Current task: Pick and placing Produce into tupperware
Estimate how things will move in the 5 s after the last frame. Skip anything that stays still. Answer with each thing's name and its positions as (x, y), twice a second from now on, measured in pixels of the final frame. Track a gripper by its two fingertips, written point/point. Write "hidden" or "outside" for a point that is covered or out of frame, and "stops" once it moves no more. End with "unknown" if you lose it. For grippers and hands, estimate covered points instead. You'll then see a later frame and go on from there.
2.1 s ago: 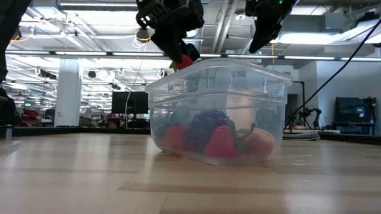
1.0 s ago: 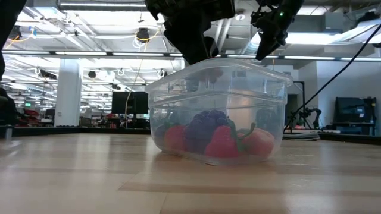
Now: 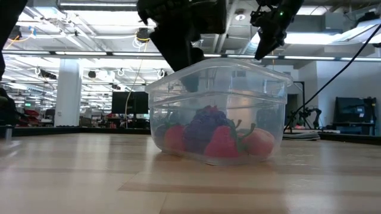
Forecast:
robot's left gripper: (195, 94)/(188, 84) (157, 60)/(151, 55) (134, 68)/(134, 67) (151, 99)/(152, 97) (166, 117)/(166, 114) (169, 112)/(171, 110) (175, 116)/(176, 114) (184, 128)/(186, 127) (184, 135)/(187, 135) stops
robot's right gripper: (256, 60)/(258, 61) (244, 48)/(244, 51) (224, 81)/(224, 83) (214, 78)/(215, 81) (231, 63)/(232, 66) (255, 59)/(257, 62) (260, 67)/(263, 70) stops

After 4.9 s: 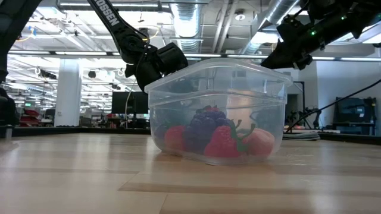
pink toy peach: hidden hidden hidden hidden (178, 60) (189, 60) (197, 82) (193, 100) (171, 111) (166, 114) (166, 114)
robot's left gripper: (186, 134)/(188, 134) (185, 135)/(186, 135) (183, 117)/(183, 116) (175, 76)/(172, 73) (173, 63)/(169, 58) (193, 56)/(190, 49) (199, 75)/(197, 68) (201, 81)/(198, 65) (190, 84)/(190, 80) (175, 120)/(180, 118) (178, 119)/(185, 116)
robot's right gripper: (262, 67)/(264, 70) (262, 69)/(265, 71) (263, 70)/(266, 73) (263, 70)/(266, 73) (263, 71)/(266, 73) (266, 75)/(268, 77) (268, 79)/(270, 81) (268, 79)/(270, 80) (268, 78)/(270, 80) (266, 75)/(268, 77) (265, 74)/(267, 77)

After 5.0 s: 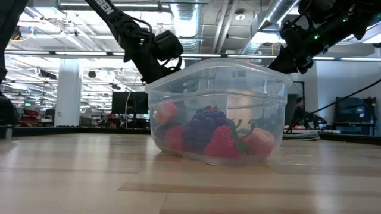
robot's left gripper: (178, 119)/(185, 116) (177, 125)/(187, 119) (182, 133)/(194, 126) (187, 133)/(199, 129) (189, 137)/(201, 135) (189, 137)/(201, 135) (188, 137)/(199, 135) (189, 137)/(197, 136) (190, 137)/(194, 137) (191, 137)/(195, 137) (198, 114)/(201, 112)

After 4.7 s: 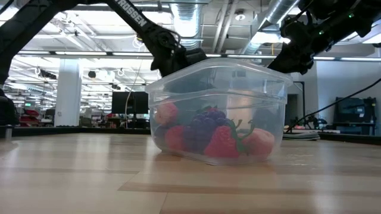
small red toy fruit: hidden hidden (191, 65) (199, 56) (201, 65) (198, 88) (185, 117) (187, 124) stops
robot's left gripper: (194, 135)/(198, 133) (198, 98)/(201, 95) (193, 64)/(191, 58) (203, 53)/(200, 45) (205, 69)/(204, 60) (205, 95)/(205, 87) (201, 98)/(201, 87) (178, 89)/(181, 76) (196, 32)/(196, 19) (183, 2)/outside (161, 6)/outside
robot's right gripper: (266, 73)/(267, 76) (266, 74)/(267, 77) (265, 74)/(268, 77) (266, 75)/(268, 77) (271, 81)/(272, 82) (272, 83)/(273, 84) (272, 83)/(273, 84) (273, 83)/(274, 85) (271, 82)/(273, 84) (259, 54)/(260, 59) (260, 26)/(260, 31)

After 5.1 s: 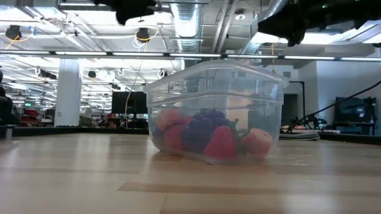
robot's left gripper: (155, 10)/(157, 3) (133, 35)/(134, 26) (122, 30)/(123, 19) (113, 32)/(114, 22) (100, 22)/(98, 13) (99, 24)/(98, 14) (99, 23)/(98, 13) (100, 24)/(98, 14) (102, 35)/(101, 26) (103, 47)/(102, 41) (101, 65)/(99, 61)
robot's right gripper: (259, 27)/(259, 32) (255, 20)/(255, 26) (256, 12)/(255, 18) (261, 9)/(260, 15) outside/(299, 3) (307, 1)/(303, 9) (303, 4)/(300, 12) (306, 18)/(302, 25) (311, 57)/(307, 65) (316, 72)/(311, 77) (316, 72)/(311, 78)

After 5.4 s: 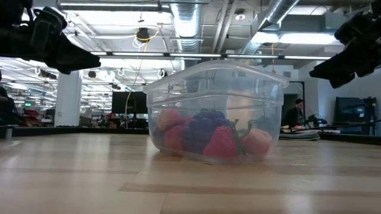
robot's left gripper: (101, 65)/(99, 62) (101, 66)/(99, 63) (100, 65)/(96, 63) (101, 60)/(95, 58) (98, 31)/(89, 27) (96, 38)/(84, 33) (97, 45)/(87, 41) (97, 48)/(86, 44) stops
robot's right gripper: (316, 72)/(311, 77) (314, 66)/(308, 69) (317, 74)/(310, 76) (317, 74)/(310, 76) (317, 74)/(311, 77) (317, 74)/(311, 77) (317, 74)/(311, 77) (314, 47)/(307, 50) (312, 52)/(307, 58) (309, 32)/(304, 38) (315, 57)/(308, 63)

